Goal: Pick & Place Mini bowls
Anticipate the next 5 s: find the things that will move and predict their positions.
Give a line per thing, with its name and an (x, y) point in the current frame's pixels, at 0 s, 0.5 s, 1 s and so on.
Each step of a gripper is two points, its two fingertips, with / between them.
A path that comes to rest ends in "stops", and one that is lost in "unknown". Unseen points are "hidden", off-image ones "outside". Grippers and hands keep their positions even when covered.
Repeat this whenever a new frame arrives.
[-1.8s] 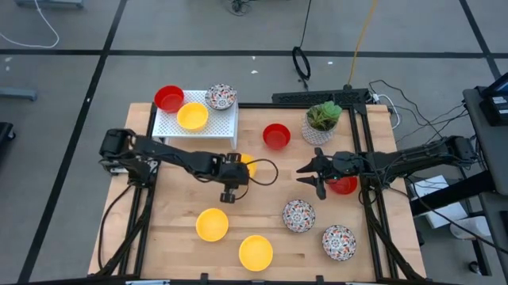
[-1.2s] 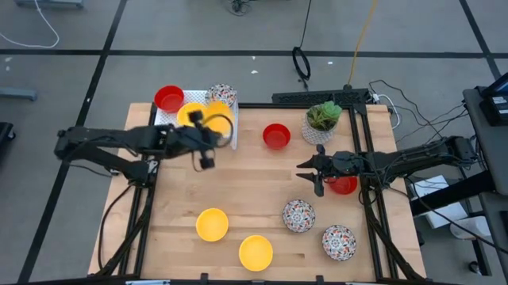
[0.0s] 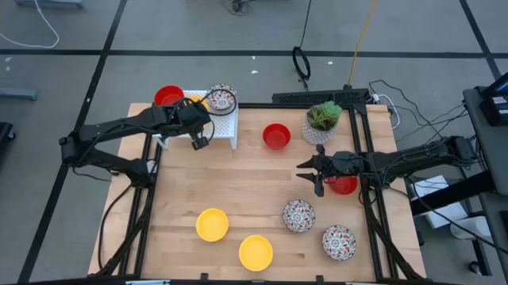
red bowl: (276, 136) (276, 136) (276, 136) (276, 136) (276, 136) (276, 136) (278, 137) (271, 153) (263, 162) (255, 167) (248, 172)
robot's left gripper: (201, 122)/(202, 123) (200, 122)/(201, 123) (198, 119)/(202, 125) (205, 117)/(210, 124) (216, 128)/(220, 135) (228, 143)/(230, 150) (218, 148)/(217, 157) (216, 155)/(213, 166) (216, 155)/(213, 166) (215, 156)/(213, 166) (213, 160)/(211, 169)
robot's right gripper: (296, 174)/(297, 167) (296, 174)/(297, 167) (296, 174)/(297, 167) (293, 172)/(293, 166) (280, 168)/(281, 161) (274, 152)/(277, 142) (275, 154)/(277, 147) (269, 165)/(269, 165) (259, 191)/(259, 191) (253, 188)/(253, 188) (245, 188)/(245, 188)

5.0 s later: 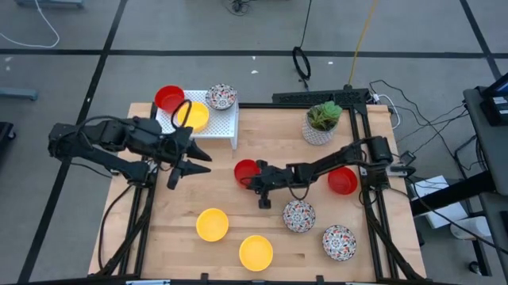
red bowl: (248, 172) (248, 172) (249, 172) (249, 172) (249, 172) (245, 161) (239, 147) (225, 130) (181, 101) (164, 91) (165, 95)
robot's left gripper: (213, 160)/(211, 169) (209, 163)/(207, 172) (221, 171)/(220, 181) (236, 177)/(235, 185) (244, 184)/(241, 192) (243, 186)/(242, 189) (245, 184)/(245, 184) (228, 138)/(228, 138) (180, 100)/(181, 101) (176, 100)/(177, 101) (176, 100)/(177, 101)
robot's right gripper: (245, 188)/(245, 188) (246, 189)/(246, 183) (262, 183)/(262, 175) (288, 177)/(289, 170) stops

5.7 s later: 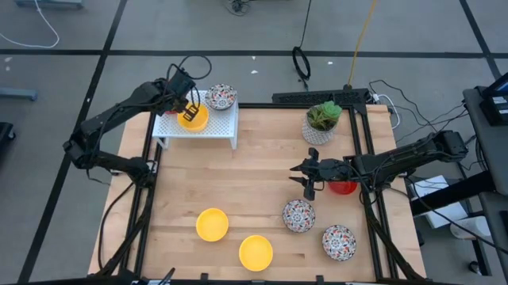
yellow bowl: (212, 224) (212, 224) (212, 224) (212, 224) (212, 224) (212, 225) (215, 214) (225, 182) (219, 139) (203, 112) (199, 113)
robot's left gripper: (178, 99)/(181, 101) (177, 97)/(181, 100) (205, 126)/(209, 131) (216, 178)/(216, 186) (203, 200)/(207, 208) (207, 209)/(209, 215) (212, 208)/(212, 208) (229, 170)/(229, 170) (216, 119)/(216, 120) (191, 99)/(192, 99) (180, 102)/(180, 102)

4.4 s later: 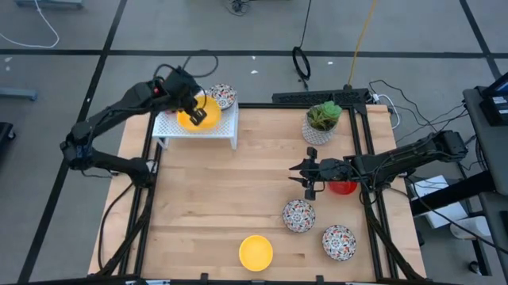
yellow bowl: (204, 112) (200, 113) (196, 113) (191, 113) stops
red bowl: (342, 180) (342, 180) (342, 180) (342, 180) (342, 180) (342, 180) (342, 180) (342, 180) (342, 180) (315, 173) (288, 166)
robot's left gripper: (196, 101)/(197, 101) (179, 100)/(179, 100) (182, 104)/(182, 104) (179, 101)/(184, 105) (175, 91)/(182, 97) (188, 96)/(195, 101) (200, 100)/(206, 106) (205, 105)/(210, 112) stops
robot's right gripper: (288, 177)/(289, 170) (288, 177)/(289, 170) (288, 177)/(289, 170) (288, 177)/(289, 170) (299, 165)/(302, 159) (313, 193)/(315, 188) (320, 197)/(322, 192) (331, 190)/(335, 186) (327, 193)/(331, 189) (317, 188)/(318, 187) (287, 176)/(287, 176)

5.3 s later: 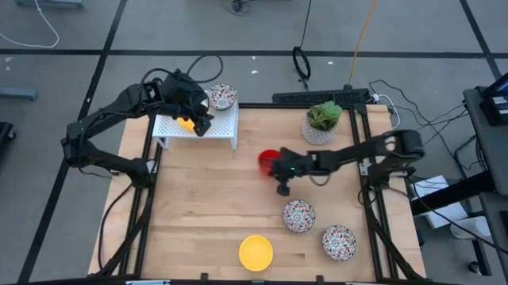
red bowl: (271, 162) (248, 166) (247, 166) (248, 166) (247, 165) (246, 164) (245, 163) (218, 135) (184, 100) (169, 89) (167, 95)
robot's left gripper: (208, 109)/(213, 116) (211, 114)/(215, 122) (214, 127)/(217, 135) (229, 159)/(229, 168) (238, 171)/(236, 180) (241, 170)/(239, 179) (241, 176)/(241, 177) (250, 167)/(250, 167) (206, 110)/(206, 111) (175, 102)/(175, 103) (180, 103)/(180, 103)
robot's right gripper: (267, 175)/(267, 175) (246, 180)/(246, 180) (251, 182)/(250, 175) (275, 179)/(275, 172) (293, 183)/(293, 175) (297, 185)/(296, 178) stops

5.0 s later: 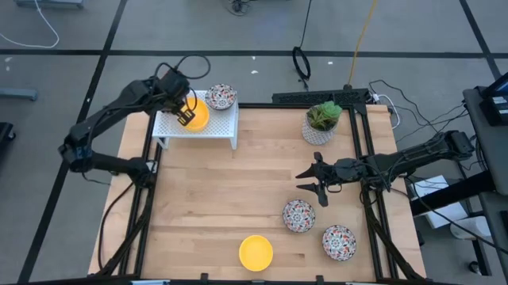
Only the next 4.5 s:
floral patterned bowl: (298, 215) (298, 215) (298, 215) (298, 215) (298, 215) (298, 215) (298, 215) (298, 215) (298, 218) (280, 200)
robot's left gripper: (180, 103)/(180, 103) (175, 98)/(175, 98) (177, 98)/(177, 98) (178, 99)/(179, 100) (174, 96)/(181, 101) (190, 106)/(197, 111) (210, 116)/(215, 122) (215, 127)/(219, 134) (216, 130)/(220, 138) (217, 136)/(221, 144)
robot's right gripper: (297, 186)/(296, 178) (297, 186)/(296, 178) (297, 186)/(296, 178) (297, 186)/(296, 178) (297, 186)/(296, 178) (293, 182)/(293, 174) (301, 205)/(300, 197) (297, 204)/(296, 197) (295, 211)/(294, 206) (272, 189)/(272, 188)

